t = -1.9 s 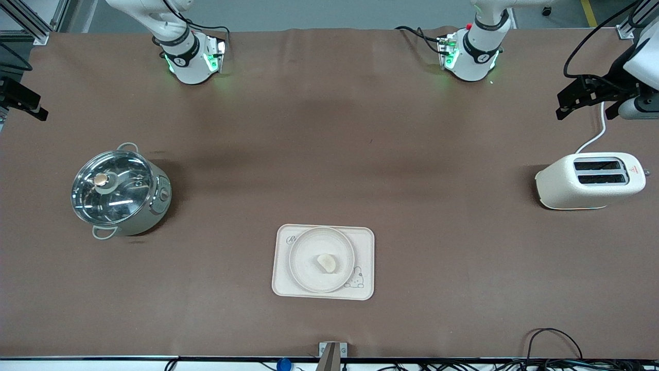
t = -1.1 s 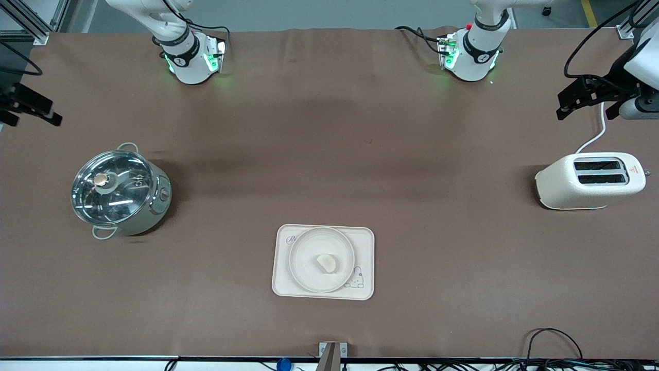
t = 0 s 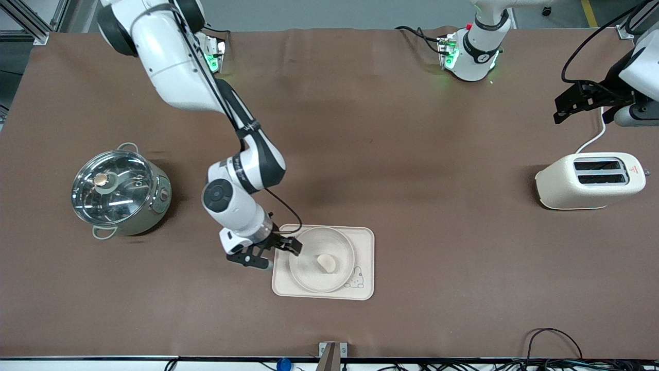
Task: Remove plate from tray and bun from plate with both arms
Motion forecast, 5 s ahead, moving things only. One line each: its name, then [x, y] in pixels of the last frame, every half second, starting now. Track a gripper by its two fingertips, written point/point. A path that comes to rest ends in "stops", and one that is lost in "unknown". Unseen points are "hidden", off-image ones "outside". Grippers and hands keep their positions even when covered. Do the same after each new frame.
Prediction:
round cream plate: [322, 260] [322, 260] [322, 264] [329, 259] [338, 231] [334, 201] [332, 189] stops
small white bun: [326, 263] [326, 263] [322, 277] [327, 280] [336, 251] [332, 219] [329, 205] [329, 205] [329, 205] hidden hidden
robot's left gripper: [557, 120]/[602, 120] [557, 120]/[602, 120] [557, 121]/[602, 120] [557, 121]/[601, 121] [555, 123]/[599, 123] [553, 126]/[597, 125] [537, 139]/[578, 139] [456, 175]/[492, 168] [381, 199]/[410, 187] [340, 208]/[363, 190] [324, 208]/[340, 186]
robot's right gripper: [270, 248]/[296, 254] [279, 258]/[298, 262] [289, 260]/[290, 260] [296, 259]/[298, 259] [306, 227]/[307, 228] [303, 191]/[304, 191] [297, 186]/[305, 186] [266, 181]/[291, 182] [164, 167]/[194, 167] [48, 135]/[86, 137] outside/[17, 119]

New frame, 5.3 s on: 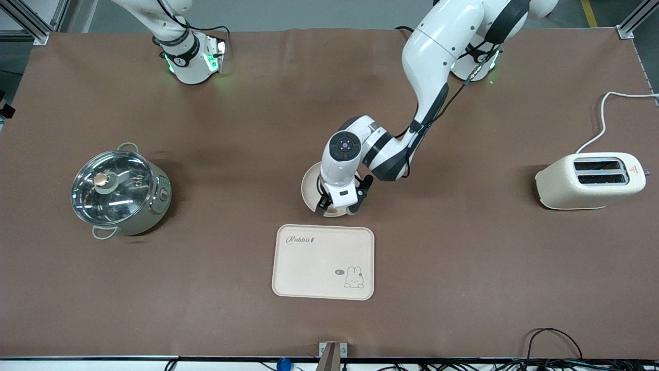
small white bun: hidden hidden hidden [370, 220] [442, 232] [459, 234] stops
robot's left gripper: [322, 210]/[334, 188] [323, 211]/[331, 195] [324, 210]/[328, 201] [369, 229]/[372, 218] [442, 241]/[446, 230] [459, 242]/[464, 230] [460, 250]/[472, 225] [509, 224]/[534, 201] [541, 159]/[580, 147] [559, 100]/[603, 96] [558, 92]/[603, 89]
robot's right gripper: outside/[11, 114] outside/[37, 115] [12, 118]/[59, 116] [7, 118]/[53, 117] [3, 119]/[49, 118] stops

